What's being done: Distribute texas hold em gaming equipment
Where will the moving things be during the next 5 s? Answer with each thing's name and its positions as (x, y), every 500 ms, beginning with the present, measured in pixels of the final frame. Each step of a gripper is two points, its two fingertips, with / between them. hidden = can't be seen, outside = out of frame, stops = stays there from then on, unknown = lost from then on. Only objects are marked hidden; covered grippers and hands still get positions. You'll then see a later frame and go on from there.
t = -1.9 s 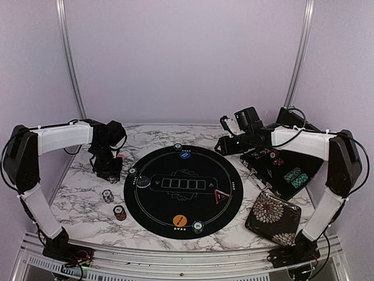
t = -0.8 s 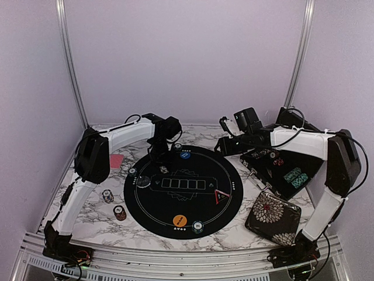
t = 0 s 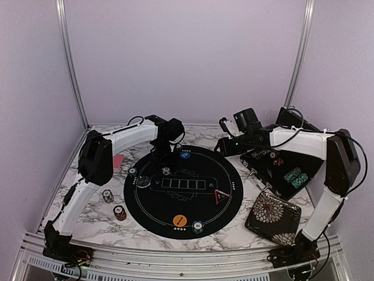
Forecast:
left gripper: (160, 170)/(174, 167) (159, 164)/(179, 160) (128, 129)/(151, 126) (113, 131)/(137, 125) (113, 132)/(137, 126) (114, 133)/(137, 128) stops
right gripper: (222, 156)/(214, 150) (222, 156)/(214, 150) (190, 164)/(185, 154) (168, 174)/(163, 164) (168, 176)/(163, 166) (166, 176)/(163, 167) (165, 175)/(164, 167) (167, 175)/(167, 168) (176, 174)/(175, 167) (192, 169)/(190, 162) (197, 161)/(197, 155)

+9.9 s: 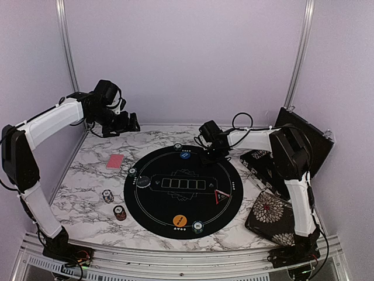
left gripper: (118, 136)/(140, 131) (118, 136)/(140, 131) (118, 136)/(140, 131) (118, 136)/(140, 131) (118, 136)/(140, 131) (119, 137)/(141, 132) (119, 137)/(141, 132) (119, 137)/(141, 132) (119, 137)/(141, 132) (119, 142)/(141, 137) (116, 163)/(138, 159)
right gripper: (204, 164)/(203, 157) (204, 164)/(203, 157) (204, 164)/(202, 157) (203, 163)/(201, 156) (200, 162)/(197, 154) (197, 159)/(193, 151) (194, 157)/(191, 149) (196, 159)/(191, 150) (198, 159)/(192, 150) (203, 155)/(196, 146) (210, 157)/(204, 147)

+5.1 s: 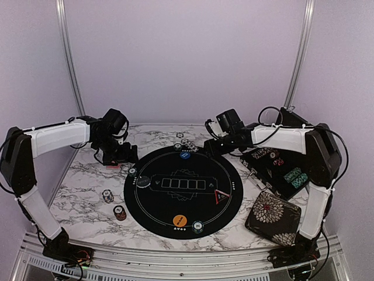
left gripper: (116, 166)/(138, 162) (102, 172)/(125, 168) (92, 184)/(116, 180) (94, 189)/(116, 185) (95, 194)/(116, 190) (97, 196)/(116, 192) (100, 197)/(115, 193) (102, 197)/(115, 194) (103, 197)/(114, 194) (103, 197)/(114, 194) (109, 194)/(120, 192)

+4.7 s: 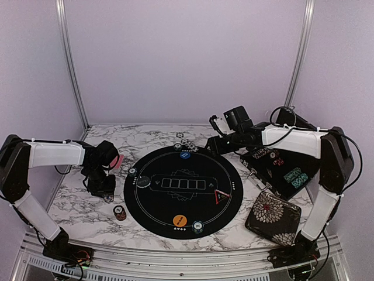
blue and white chip stack: (108, 196) (120, 192) (132, 187) (152, 187) (177, 195) (189, 204) (189, 204) (190, 203) (190, 203) hidden hidden
left gripper: (103, 197)/(114, 194) (115, 192)/(126, 190) (127, 188)/(138, 185) (147, 187)/(157, 185) (172, 195)/(182, 193) (184, 204)/(194, 201) (183, 203)/(195, 200) (176, 194)/(195, 192) (145, 174)/(165, 170) (131, 169)/(151, 164) (131, 171)/(151, 165)
right gripper: (214, 156)/(206, 146) (216, 158)/(209, 149) (218, 161)/(212, 151) (222, 165)/(216, 155) (228, 170)/(223, 159) (235, 175)/(229, 164) (236, 175)/(230, 164) (235, 176)/(229, 164) (211, 187)/(205, 176) (193, 202)/(186, 192) (191, 209)/(184, 198)

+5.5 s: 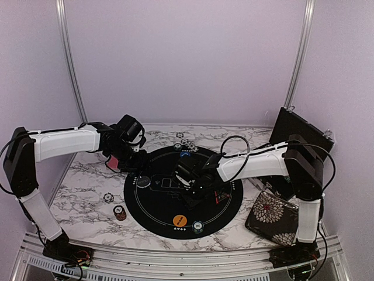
right gripper: (191, 209)/(185, 198) (190, 209)/(186, 199) (191, 209)/(189, 200) (196, 210)/(193, 201) (205, 214)/(202, 205) (211, 219)/(206, 208) (210, 216)/(205, 206) (208, 213)/(203, 204) (206, 212)/(202, 203) (207, 212)/(202, 203) (209, 214)/(203, 203)

